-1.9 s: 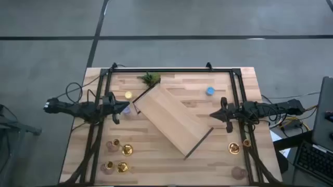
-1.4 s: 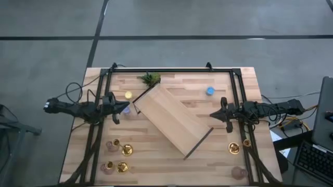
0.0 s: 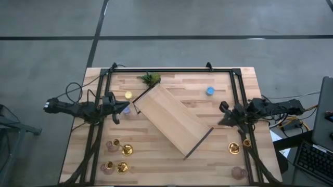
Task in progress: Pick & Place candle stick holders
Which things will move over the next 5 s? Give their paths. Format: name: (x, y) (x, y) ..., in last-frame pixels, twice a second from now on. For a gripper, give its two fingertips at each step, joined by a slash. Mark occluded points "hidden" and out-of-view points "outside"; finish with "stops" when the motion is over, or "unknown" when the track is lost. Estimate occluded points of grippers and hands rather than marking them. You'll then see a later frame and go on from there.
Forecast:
robot's right gripper: (219, 125)/(219, 125) (233, 131)/(233, 131) (235, 133)/(235, 133) (235, 135)/(234, 135) (240, 141)/(236, 138) (239, 142)/(237, 138) (239, 143)/(239, 140) (240, 146)/(241, 143) (243, 149)/(244, 146) (245, 150)/(245, 149) (247, 141)/(247, 141)

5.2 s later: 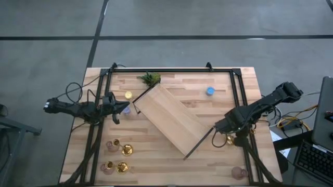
gold candlestick holder: (240, 136) (235, 128) (231, 127) (233, 132) (243, 140) (240, 153) (237, 157) (234, 157) stops
robot's right gripper: (243, 135)/(243, 135) (235, 126)/(235, 126) (230, 125)/(230, 125) (236, 131)/(236, 131) (249, 142)/(249, 142) (244, 155)/(244, 155) (239, 159)/(239, 158) (236, 159)/(238, 157) (229, 158)/(230, 154) (238, 153)/(236, 147) (247, 157)/(246, 151)

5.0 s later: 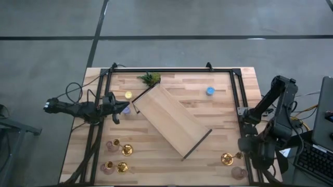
gold candlestick holder: (232, 157) (232, 157) (232, 157) (232, 157) (232, 157) (232, 158) (232, 149) (223, 121) (206, 107) (183, 97) (170, 90)
robot's right gripper: (247, 157)/(246, 151) (243, 159)/(242, 152) (237, 158)/(236, 152) (234, 160)/(233, 155) (233, 158)/(232, 156) (231, 157)/(231, 156) (233, 147)/(233, 146) (223, 118)/(223, 117) (205, 104)/(205, 102) (179, 94)/(179, 93) (167, 83)/(167, 82)

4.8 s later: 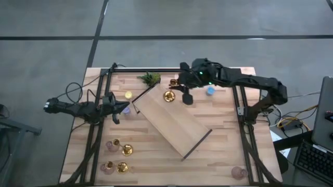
robot's right gripper: (169, 87)/(169, 86) (166, 82)/(166, 81) (164, 85)/(165, 84) (164, 88)/(164, 86) (165, 91)/(165, 86) (175, 93)/(175, 86) (193, 91)/(193, 83) (199, 93)/(199, 87) (202, 104)/(201, 101) (210, 122)/(210, 122) (208, 120)/(208, 120)

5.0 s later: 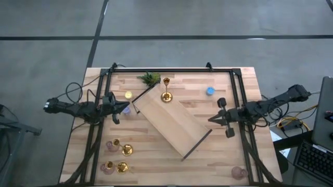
robot's left gripper: (130, 103)/(130, 103) (130, 103)/(130, 104) (130, 108)/(129, 108) (125, 132)/(125, 132) (117, 142)/(117, 142) (116, 145)/(115, 146) (120, 143)/(117, 145) (121, 144)/(118, 147) (124, 145)/(120, 148) (126, 144)/(123, 146) (128, 140)/(127, 140)

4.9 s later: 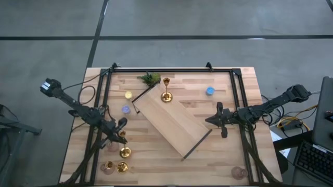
gold candlestick holder: (124, 145) (134, 138) (144, 130) (167, 115) (177, 104) (177, 101) stops
robot's left gripper: (126, 142)/(126, 143) (130, 131)/(130, 131) (146, 126)/(146, 127) (170, 109)/(171, 110) (180, 97)/(181, 98) (180, 94)/(180, 95) (180, 94)/(180, 95) (179, 95)/(180, 98) (176, 100)/(177, 104) (175, 106)/(176, 110) (170, 107)/(171, 111)
robot's right gripper: (205, 120)/(205, 120) (205, 120)/(205, 120) (205, 120)/(205, 120) (205, 120)/(205, 120) (205, 121)/(205, 121) (205, 121)/(205, 121) (205, 120)/(205, 120) (207, 116)/(207, 116) (210, 114)/(210, 114) stops

